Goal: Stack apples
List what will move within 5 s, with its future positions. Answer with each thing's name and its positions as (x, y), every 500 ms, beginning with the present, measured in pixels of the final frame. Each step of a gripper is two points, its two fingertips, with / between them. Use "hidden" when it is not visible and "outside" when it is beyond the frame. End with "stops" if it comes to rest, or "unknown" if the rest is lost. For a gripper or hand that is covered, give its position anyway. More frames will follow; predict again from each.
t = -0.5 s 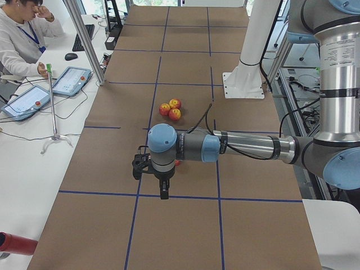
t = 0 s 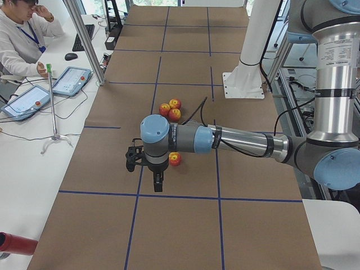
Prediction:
red-yellow apple: (175, 159) (175, 159) (175, 159) (175, 159) (175, 159) (175, 159) (175, 159) (175, 159) (173, 142) (171, 117) (171, 108)
robot gripper: (158, 191)/(159, 183) (161, 182)/(162, 173) (165, 172)/(166, 163) (167, 165)/(169, 156) (169, 166)/(171, 157) (170, 167)/(172, 157) (171, 167)/(173, 157) (171, 167)/(173, 157) (170, 149)/(172, 140) (169, 123)/(170, 115) (171, 114)/(171, 106)

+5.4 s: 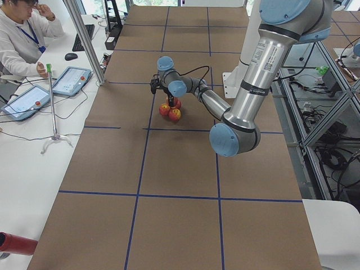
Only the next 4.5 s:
robot gripper: (172, 106)/(172, 99) (172, 107)/(172, 100) (172, 108)/(172, 100) (173, 109)/(173, 101) (172, 109)/(172, 100) (170, 111)/(170, 103) (162, 155)/(164, 148) (155, 200)/(158, 192) (150, 204)/(154, 196) (146, 206)/(149, 197)

